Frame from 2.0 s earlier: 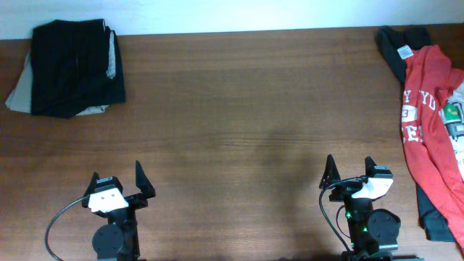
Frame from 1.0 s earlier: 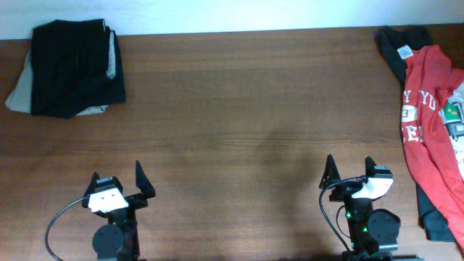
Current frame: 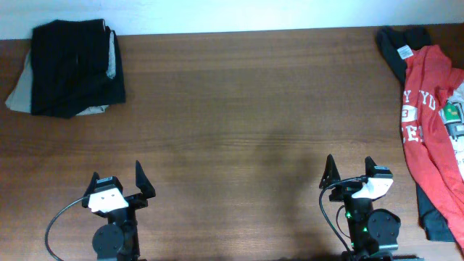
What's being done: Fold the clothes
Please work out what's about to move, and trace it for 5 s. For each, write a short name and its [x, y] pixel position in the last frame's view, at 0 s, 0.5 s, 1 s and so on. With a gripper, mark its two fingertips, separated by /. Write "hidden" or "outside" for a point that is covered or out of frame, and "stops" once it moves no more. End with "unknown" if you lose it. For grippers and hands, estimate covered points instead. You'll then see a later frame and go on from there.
robot's right gripper: [331, 156]/[366, 158] [331, 156]/[366, 158] [331, 156]/[366, 158] [331, 156]/[366, 158] [325, 156]/[357, 157] [311, 166]/[331, 152] [354, 88]/[396, 94] [417, 59]/[456, 74] [428, 101]/outside [421, 88]/[454, 97] [425, 88]/[452, 99]

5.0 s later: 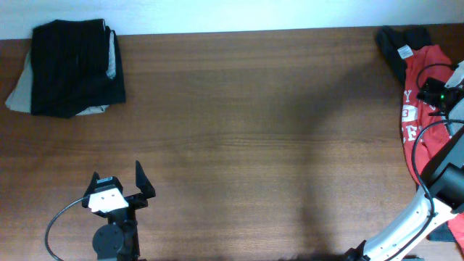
red t-shirt with white print: [437, 134] [437, 134] [437, 132] [437, 129] [377, 107] [243, 105] [228, 116] stops
robot's right gripper: [425, 88]/[452, 99] [436, 88]/[455, 100] [443, 95]/[444, 96] [455, 60]/[455, 60] [287, 24]/[287, 24] [141, 131]/[142, 131] [207, 104]/[239, 98] [290, 88]/[324, 91] [292, 98]/[311, 99] [302, 106]/[302, 106] [322, 112]/[323, 112]

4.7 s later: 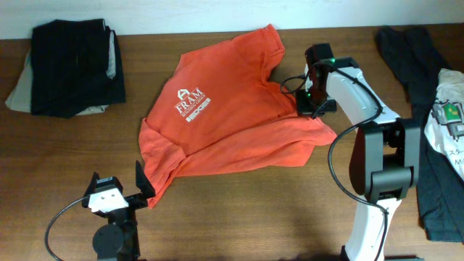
red t-shirt with white print: [228, 116] [228, 118] [229, 120] [232, 123] stops
robot's left gripper: [98, 173]/[136, 162] [98, 173]/[136, 162] [99, 172]/[138, 162] [136, 154]/[175, 168] [142, 129]/[181, 155] [166, 127]/[196, 141] [171, 151]/[205, 154] [164, 147]/[197, 144] [163, 151]/[193, 150] [167, 155]/[186, 154] [171, 152]/[176, 152]
robot's right gripper: [309, 114]/[309, 114] [323, 128]/[323, 128] [320, 175]/[320, 175] [305, 182]/[306, 183] [300, 177]/[301, 177] stops

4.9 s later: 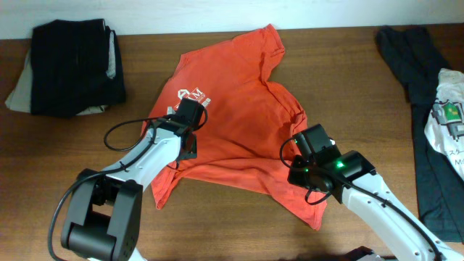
red t-shirt with white print: [233, 125] [238, 124] [243, 123] [247, 124] [247, 125] [246, 125] [246, 125] [248, 123] [256, 138] [265, 153] [256, 99]
robot's left gripper: [170, 151]/[177, 151] [173, 153]/[173, 153] [171, 117]/[171, 117] [148, 103]/[148, 103] [159, 118]/[159, 118] [160, 118]/[160, 118] [160, 118]/[160, 118] [158, 112]/[158, 112] [42, 150]/[42, 150] [102, 77]/[102, 77] outside
robot's right gripper: [299, 175]/[301, 175] [299, 175]/[301, 175] [300, 171]/[300, 171] [307, 136]/[327, 139] [317, 162]/[336, 169] [309, 171]/[326, 179] [316, 174]/[319, 175] [327, 158]/[327, 158] [419, 141]/[420, 141] [419, 80]/[419, 80] outside

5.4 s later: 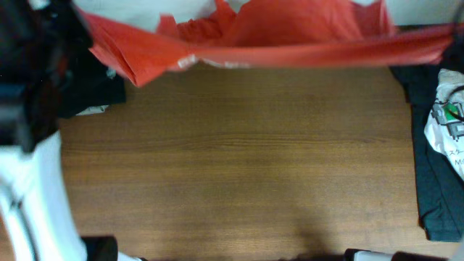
red t-shirt with white print: [257, 35] [257, 99] [251, 112] [242, 134] [247, 142] [251, 144] [251, 138] stops
robot's left gripper: [69, 14]/[69, 14] [135, 112]/[135, 112] [117, 132]/[117, 132] [126, 179]/[126, 179] [132, 196]/[132, 196] [129, 178]/[129, 178] [142, 137]/[142, 137] [138, 131]/[138, 131] [147, 133]/[150, 131] [131, 101]/[154, 92] [179, 77]/[214, 76]
robot's right gripper: [459, 27]/[459, 27] [372, 113]/[373, 113] [370, 149]/[370, 149] [366, 164]/[366, 164] [395, 192]/[396, 192] [387, 184]/[388, 185] [384, 191]/[385, 191] [375, 178]/[376, 178] [365, 165]/[374, 175] [380, 119]/[411, 145] [354, 105]/[382, 129]

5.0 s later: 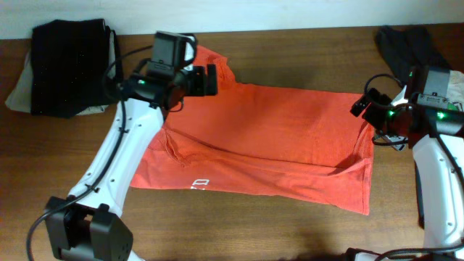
robot's left gripper: [179, 77]/[214, 76] [188, 87]/[220, 91] [202, 64]/[232, 69] [207, 64]/[232, 69] [215, 65]/[225, 67] [216, 66]/[223, 67] [215, 68]/[223, 69] [215, 68]/[223, 69] [215, 68]/[223, 70] [218, 73]/[218, 73] [200, 72]/[200, 72]
robot's right gripper: [354, 105]/[382, 129] [349, 111]/[377, 133] [336, 133]/[363, 154] [336, 137]/[363, 157] [337, 133]/[363, 152] [353, 82]/[383, 97] [360, 91]/[392, 101] [352, 100]/[381, 108] [352, 99]/[372, 105] [364, 102]/[364, 102] [381, 105]/[381, 105]

